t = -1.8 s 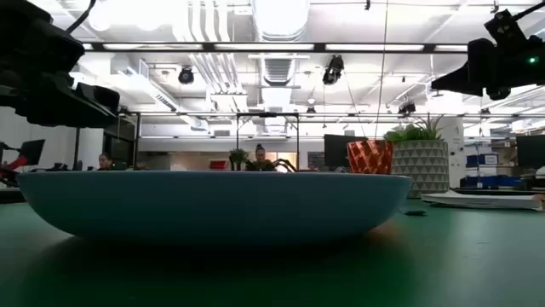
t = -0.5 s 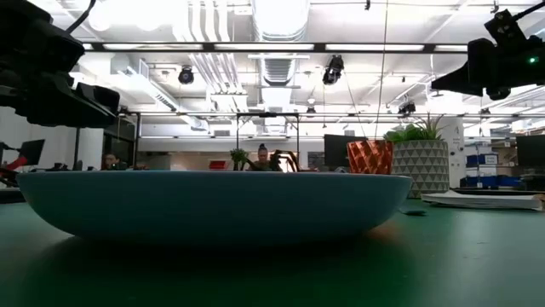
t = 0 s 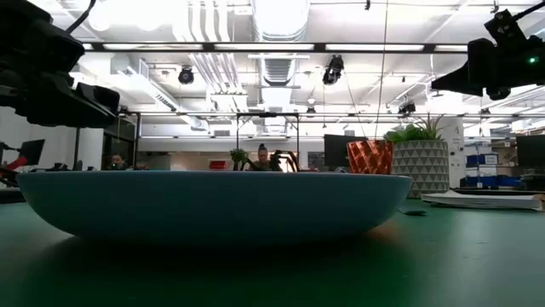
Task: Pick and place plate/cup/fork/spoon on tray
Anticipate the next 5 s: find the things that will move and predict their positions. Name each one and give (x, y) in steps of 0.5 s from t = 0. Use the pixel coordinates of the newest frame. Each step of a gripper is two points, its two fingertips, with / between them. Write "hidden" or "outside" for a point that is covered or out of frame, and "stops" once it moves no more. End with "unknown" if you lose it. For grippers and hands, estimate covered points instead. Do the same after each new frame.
robot's left gripper: (108, 123)/(107, 123) (110, 123)/(108, 123) outside outside outside stops
robot's right gripper: (430, 90)/(430, 90) (430, 90)/(430, 90) (426, 86)/(426, 86) (424, 78)/(424, 78) (404, 57)/(404, 57) (376, 67)/(376, 67) (353, 88)/(353, 88) (350, 125)/(351, 125) (345, 135)/(353, 136) (351, 144)/(358, 144) (354, 149)/(359, 149)

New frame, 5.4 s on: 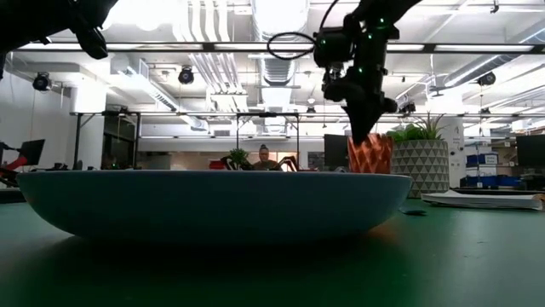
orange textured cup: (370, 162) (339, 139) (298, 150) (296, 156) (294, 162) (292, 168) stops
robot's left gripper: outside outside outside outside outside outside outside outside outside (197, 92)/(198, 90) (149, 145)/(150, 144)
robot's right gripper: (355, 141)/(355, 141) (327, 115)/(327, 115) (289, 130)/(289, 130) (284, 150)/(284, 150) (283, 151)/(285, 150) (285, 127)/(289, 126) (277, 54)/(280, 59) (329, 48)/(328, 52) (378, 22)/(376, 25) (392, 14)/(389, 17) (392, 26)/(390, 27)

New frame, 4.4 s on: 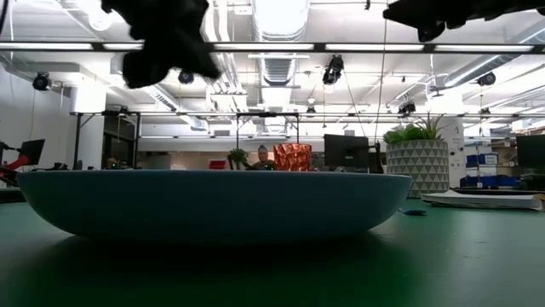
blue plate: (215, 208) (215, 208) (215, 208) (215, 208) (215, 208) (228, 174) (246, 131) (251, 104) (207, 142) (189, 159) (178, 170)
robot's left gripper: (216, 76)/(217, 74) (148, 143)/(150, 143) (154, 151)/(162, 147) (163, 176)/(178, 167) (160, 187)/(174, 181) (167, 185)/(169, 184) (178, 157)/(178, 157) (191, 71)/(191, 71) (157, 101)/(157, 101) (144, 130)/(144, 130) (130, 145)/(130, 145)
robot's right gripper: (390, 7)/(388, 10) (392, 23)/(389, 25) (392, 25)/(389, 27) (393, 30)/(390, 31) (394, 32)/(391, 34) (394, 34)/(391, 35) (394, 34)/(391, 36) (395, 36)/(392, 37) stops

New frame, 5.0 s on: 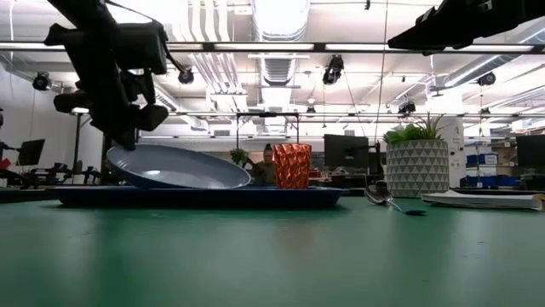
blue plate: (178, 170) (174, 178) (170, 187) stops
robot's left gripper: (130, 145)/(130, 145) (124, 150)/(124, 150) (121, 155)/(129, 157) (180, 153)/(188, 150) (208, 108)/(215, 99) (101, 126)/(106, 124) outside outside outside outside outside
robot's right gripper: (396, 39)/(393, 40) (396, 39)/(393, 40) (396, 39)/(393, 40) (396, 39)/(393, 40) (396, 40)/(393, 41) (392, 23)/(390, 24) (391, 11)/(388, 11) (389, 4)/(386, 4) (390, 11)/(387, 11) (390, 14)/(388, 14) (391, 15)/(388, 15)

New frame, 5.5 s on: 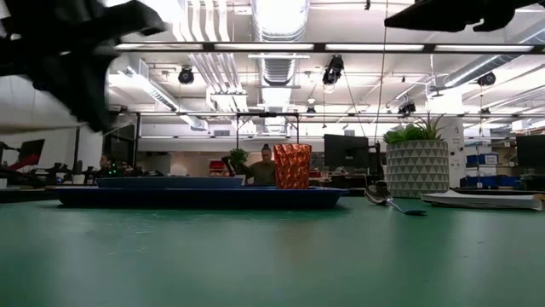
metal fork: (60, 128) (214, 96) (268, 108) (275, 149) (268, 180) (260, 186) (261, 191) stops
robot's left gripper: (101, 131)/(101, 131) (238, 94)/(239, 94) (279, 89)/(280, 89) (278, 145)/(278, 145) (266, 171)/(266, 171) (259, 176)/(261, 176) (259, 176)/(262, 175) (277, 111)/(280, 110) (264, 41)/(265, 39) (223, 44)/(222, 43) (206, 50)/(206, 49)
robot's right gripper: (392, 19)/(389, 19) (410, 17)/(407, 18) (420, 10)/(417, 12) (419, 10)/(417, 12) (420, 13)/(417, 14) (420, 13)/(417, 14) (420, 14)/(417, 16) (417, 21)/(414, 24) (391, 62)/(391, 66) (357, 71)/(359, 76) (387, 140)/(392, 142)

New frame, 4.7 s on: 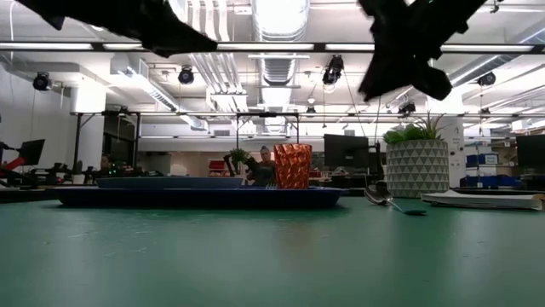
metal spoon: (394, 203) (394, 203) (394, 203) (394, 203) (399, 202) (393, 176) (345, 139) (287, 153) (293, 174) (294, 186) (295, 191)
robot's left gripper: (213, 43)/(213, 42) (205, 54)/(204, 53) stops
robot's right gripper: (359, 93)/(363, 97) (391, 166)/(396, 167) (384, 182)/(395, 182) (375, 205)/(392, 204) (381, 207)/(384, 207) (377, 184)/(377, 184) (333, 140)/(334, 140) (283, 153)/(283, 153) (289, 173)/(289, 173) (293, 180)/(294, 181) (290, 174)/(300, 176)

